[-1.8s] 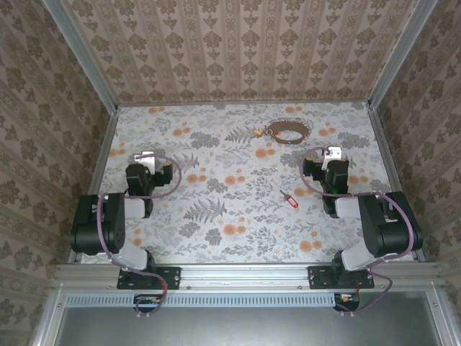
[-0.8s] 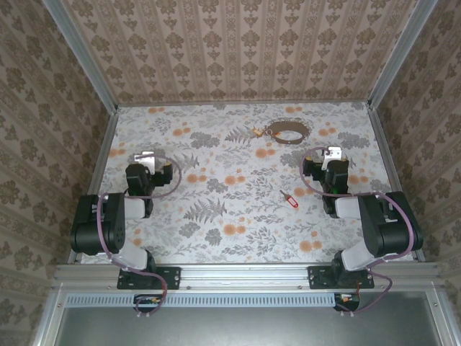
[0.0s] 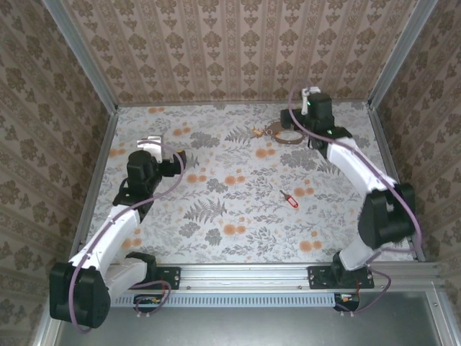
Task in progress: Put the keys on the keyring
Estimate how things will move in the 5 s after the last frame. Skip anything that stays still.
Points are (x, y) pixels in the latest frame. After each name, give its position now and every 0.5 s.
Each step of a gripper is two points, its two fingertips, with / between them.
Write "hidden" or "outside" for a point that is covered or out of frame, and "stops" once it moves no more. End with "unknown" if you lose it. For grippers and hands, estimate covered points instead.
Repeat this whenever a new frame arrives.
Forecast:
metal keyring plate with rings: (287, 131) (287, 131) (287, 131) (286, 134) (280, 148) (259, 178) (246, 187) (239, 188) stops
robot's left gripper: (153, 150)/(179, 151) (185, 167)/(206, 168) (188, 163)/(208, 164) (185, 159)/(206, 161) (177, 160)/(198, 161) (174, 162)/(195, 163) (175, 170)/(195, 170) (208, 178)/(222, 181) (217, 180)/(228, 183) (218, 177)/(230, 180) (217, 175)/(228, 178)
robot's right gripper: (287, 113)/(314, 111) (269, 137)/(290, 135) (266, 138)/(286, 137) (262, 143)/(283, 141) (249, 155)/(270, 151) (225, 184)/(245, 179) (222, 179)/(241, 174) (250, 186)/(264, 182) (252, 181)/(264, 178) (249, 183)/(258, 181) (248, 189)/(257, 186)

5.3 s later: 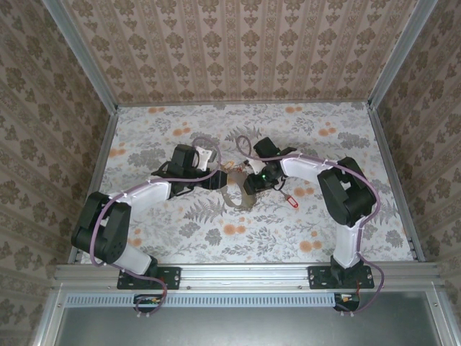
robot's left gripper: (216, 176)/(227, 178) (216, 177)/(226, 179) (220, 181)/(230, 184) (221, 184)/(231, 186) (221, 183)/(231, 184) (221, 183)/(230, 184) (235, 188)/(241, 190) (232, 192)/(238, 193) (230, 190)/(235, 191) (229, 188)/(234, 189) (228, 188)/(233, 188)
robot's right gripper: (247, 192)/(255, 189) (248, 191)/(255, 188) (249, 183)/(257, 180) (246, 185)/(254, 182) (246, 189)/(254, 186) (245, 196)/(253, 193) (258, 186)/(266, 184) (251, 192)/(259, 190) (247, 192)/(254, 190) (246, 193)/(252, 191) (245, 197)/(251, 194)

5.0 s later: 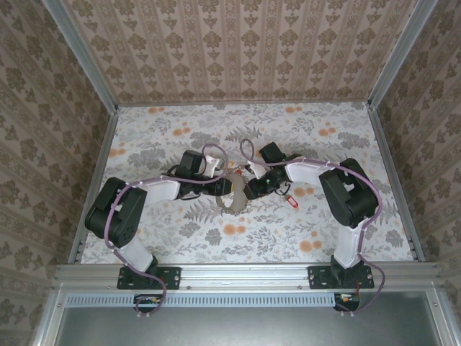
metal keyring plate with rings: (232, 192) (232, 192) (233, 193) (234, 194) (237, 198) (241, 204) (242, 208) (241, 214) (243, 212) stops
robot's left gripper: (228, 188)/(233, 188) (228, 187)/(232, 188) (227, 186)/(232, 186) (225, 178)/(228, 179) (221, 178)/(224, 182) (229, 189)/(230, 196) (227, 190)/(228, 198) (231, 193)/(232, 199) (233, 198)/(233, 198) (232, 197)/(232, 197) (230, 193)/(230, 194)
robot's right gripper: (245, 197)/(251, 194) (247, 196)/(251, 195) (249, 195)/(249, 195) (242, 191)/(243, 190) (238, 183)/(238, 183) (239, 185)/(239, 185) (238, 192)/(238, 192) (236, 197)/(236, 196) (236, 198)/(236, 197) (237, 199)/(237, 190) (243, 193)/(246, 182)

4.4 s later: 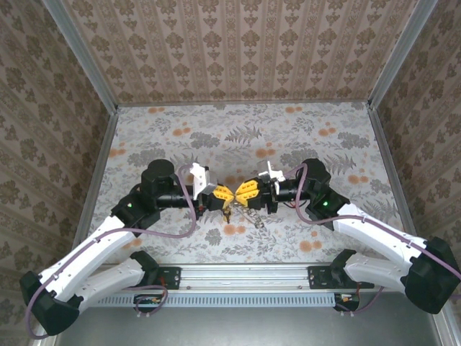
robot's right gripper: (236, 198)/(236, 194) (242, 193)/(244, 182) (265, 186)/(276, 177) (287, 190)/(298, 189) (279, 195)/(289, 193) (284, 196)/(291, 194) (286, 196)/(289, 196) (286, 197)/(289, 196) (282, 195)/(288, 193) (282, 198)/(287, 196) (284, 198)/(286, 197)

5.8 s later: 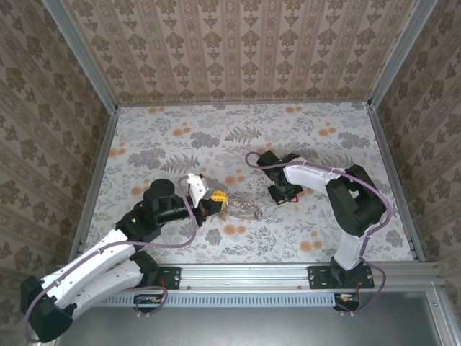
metal keyring plate with rings: (240, 208) (240, 210) (240, 213) (243, 216) (249, 223) stops
key with red tag: (290, 198) hidden hidden (261, 202) (261, 207) (258, 211) (252, 212) (247, 212) stops
robot's left gripper: (227, 197)/(227, 198) (226, 198)/(226, 198) (227, 199)/(227, 200) (229, 202)/(229, 202) (241, 211)/(241, 212) (241, 211)/(241, 211) (239, 209)/(239, 210) stops
robot's right gripper: (286, 198)/(288, 197) (287, 200)/(289, 199) (289, 199)/(289, 199) (271, 188)/(271, 187) (259, 204)/(259, 203) (253, 212)/(253, 212) (251, 209)/(251, 208) (246, 209)/(246, 208) stops

